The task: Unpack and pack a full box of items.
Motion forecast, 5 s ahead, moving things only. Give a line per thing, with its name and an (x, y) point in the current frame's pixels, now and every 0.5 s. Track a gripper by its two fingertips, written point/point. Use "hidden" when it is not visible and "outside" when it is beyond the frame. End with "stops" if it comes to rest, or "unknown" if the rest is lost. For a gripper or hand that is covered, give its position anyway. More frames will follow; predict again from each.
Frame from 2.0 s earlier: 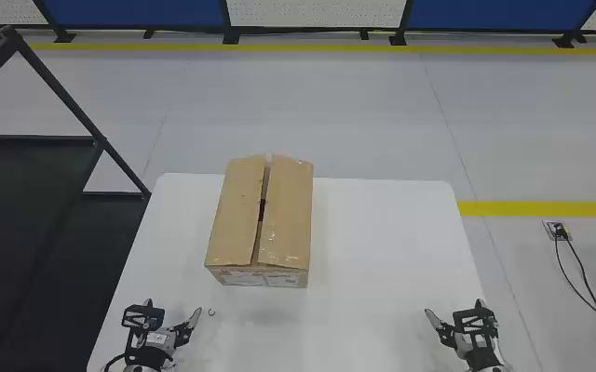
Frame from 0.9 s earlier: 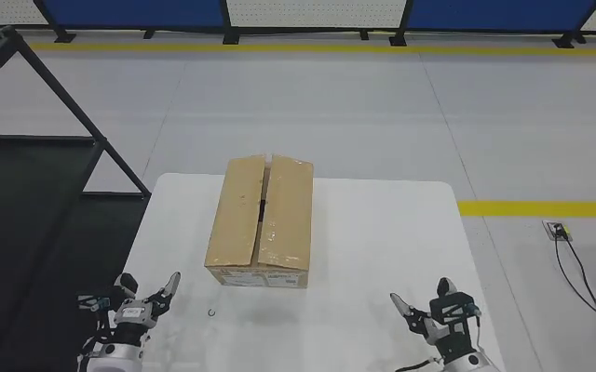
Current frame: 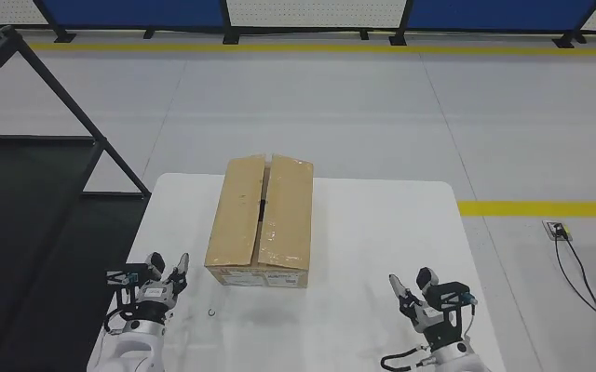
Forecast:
cardboard box: (261, 222) (261, 222) (264, 221) (271, 222) (278, 223) (282, 223) (285, 223) stops
robot's left gripper: (153, 256)/(191, 255) (180, 249)/(180, 249) (208, 250)/(208, 250) (228, 256)/(229, 256) (228, 255)/(229, 255) (198, 254)/(242, 265) (211, 256)/(261, 277) (240, 260)/(287, 291) (167, 243)/(222, 251) (125, 244)/(182, 239) (136, 226)/(190, 223)
robot's right gripper: (386, 277)/(425, 270) (403, 269)/(403, 269) (399, 271)/(399, 271) (399, 272)/(399, 272) (377, 280)/(421, 270) (373, 284)/(428, 271) (371, 282)/(425, 268) (379, 281)/(433, 271) (376, 280)/(431, 269) (367, 285)/(421, 267) (339, 271)/(397, 239)

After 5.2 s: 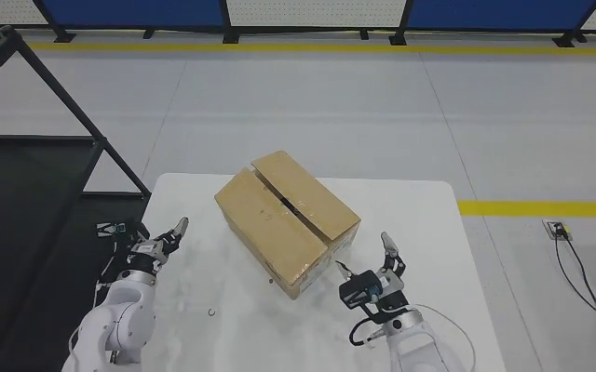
cardboard box: (288, 223) (288, 223) (288, 223) (288, 223) (288, 223) (290, 226) (291, 235) (291, 238) stops
robot's right gripper: (333, 264)/(388, 231) (334, 255)/(382, 221) (332, 243)/(374, 210) (323, 238)/(360, 206) (329, 221)/(337, 212) (337, 222)/(337, 221) (342, 232)/(343, 232) stops

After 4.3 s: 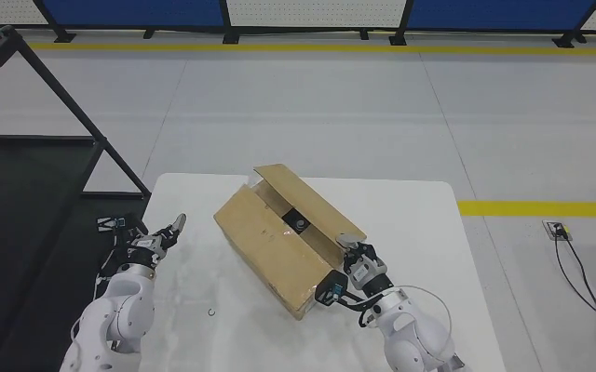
cardboard box: (289, 241) (289, 241) (289, 241) (289, 244) (290, 249) (292, 249) (292, 250) (296, 252) (302, 254) (306, 257) (309, 259)
robot's left gripper: (136, 222)/(187, 216) (136, 222)/(187, 216) (136, 222)/(187, 216) (136, 221)/(187, 215) (153, 212)/(203, 214) (170, 208)/(219, 217) (182, 204)/(228, 221) (186, 209)/(230, 229) (193, 217)/(234, 243) (200, 224)/(240, 253) (212, 230)/(249, 263)
robot's right gripper: (339, 234)/(339, 234) (339, 234)/(339, 234) (339, 234)/(339, 234) (338, 237)/(339, 237) (343, 245)/(344, 244) (339, 271)/(371, 235) (380, 279)/(430, 246) (388, 274)/(440, 244) (380, 263)/(429, 233) (386, 281)/(436, 247) (375, 335)/(414, 286)

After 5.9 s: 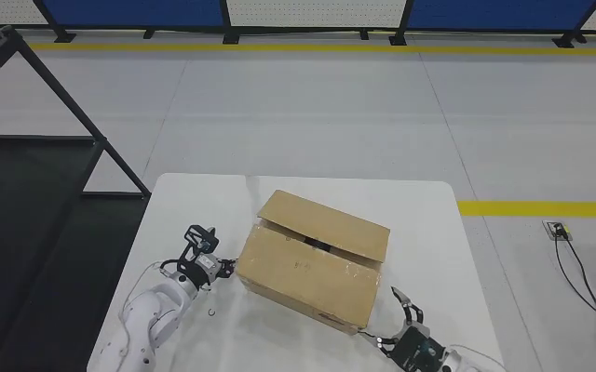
cardboard box: (313, 261) (316, 257) (321, 252) (326, 249) stops
robot's left gripper: (210, 229)/(251, 258) (217, 234)/(256, 266) (225, 236)/(263, 271) (228, 236)/(265, 271) (200, 219)/(244, 244) (199, 195)/(240, 222) (199, 192)/(240, 219) (225, 187)/(254, 218) (224, 177)/(257, 205) (203, 171)/(246, 191) (176, 175)/(227, 187)
robot's right gripper: (357, 337)/(394, 285) (359, 321)/(401, 275) (363, 308)/(409, 267) (369, 297)/(417, 261) (378, 296)/(430, 262) (395, 316)/(457, 280) (394, 323)/(458, 288) (399, 327)/(466, 296) (403, 326)/(470, 297) (401, 321)/(468, 290) (399, 319)/(464, 286)

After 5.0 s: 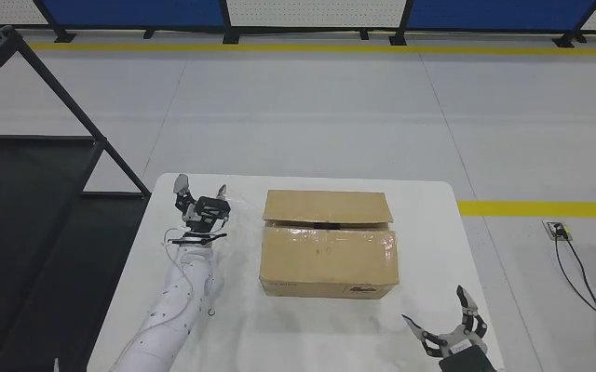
robot's left gripper: (176, 175)/(227, 187) (152, 192)/(207, 198) (129, 217)/(187, 219) (118, 229)/(177, 230) (101, 239)/(164, 239) (91, 247)/(155, 242) (83, 246)/(144, 245) (70, 249)/(131, 247) (43, 230)/(121, 222) (78, 211)/(151, 221) (140, 208)/(193, 230)
robot's right gripper: (399, 319)/(464, 286) (397, 319)/(459, 282) (390, 316)/(448, 275) (387, 316)/(443, 272) (385, 318)/(440, 272) (381, 315)/(434, 268) (377, 313)/(429, 265) (374, 308)/(426, 260) (393, 295)/(450, 247) (400, 292)/(453, 242) (419, 300)/(446, 241)

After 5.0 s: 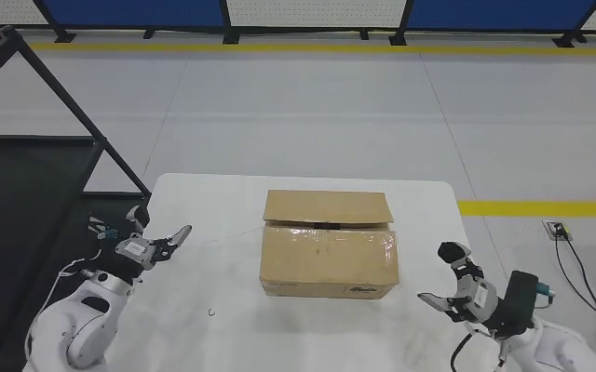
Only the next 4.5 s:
cardboard box: (328, 245) (328, 245) (328, 245) (328, 245) (328, 245) (328, 247) (328, 254) (328, 260) stops
robot's left gripper: (140, 208)/(193, 230) (155, 213)/(193, 235) (184, 222)/(208, 245) (196, 230)/(206, 256) (197, 230)/(203, 255) (215, 237)/(219, 270) (251, 267)/(252, 314) (270, 304)/(270, 349) (272, 305)/(273, 349) (272, 305)/(276, 347)
robot's right gripper: (419, 300)/(446, 241) (432, 265)/(448, 223) (416, 249)/(424, 225) (411, 242)/(405, 229) (402, 241)/(390, 229) (415, 279)/(391, 251) (401, 334)/(386, 289) (404, 344)/(386, 299) (406, 333)/(383, 291) (414, 300)/(386, 273)

